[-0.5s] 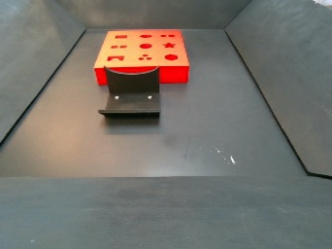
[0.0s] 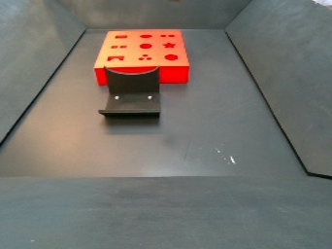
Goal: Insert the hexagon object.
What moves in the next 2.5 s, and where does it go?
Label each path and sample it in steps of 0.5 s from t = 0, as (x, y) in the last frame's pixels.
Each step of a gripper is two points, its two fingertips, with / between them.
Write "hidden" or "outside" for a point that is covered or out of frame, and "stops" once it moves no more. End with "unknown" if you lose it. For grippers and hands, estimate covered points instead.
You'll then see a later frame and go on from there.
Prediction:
brown hexagonal peg: (174, 0) (172, 6) (167, 23) (171, 31) (175, 38) (173, 44)
robot gripper: outside outside (159, 17)/(175, 16) (164, 24)/(180, 24) (168, 32)/(183, 31) (166, 38)/(181, 37)

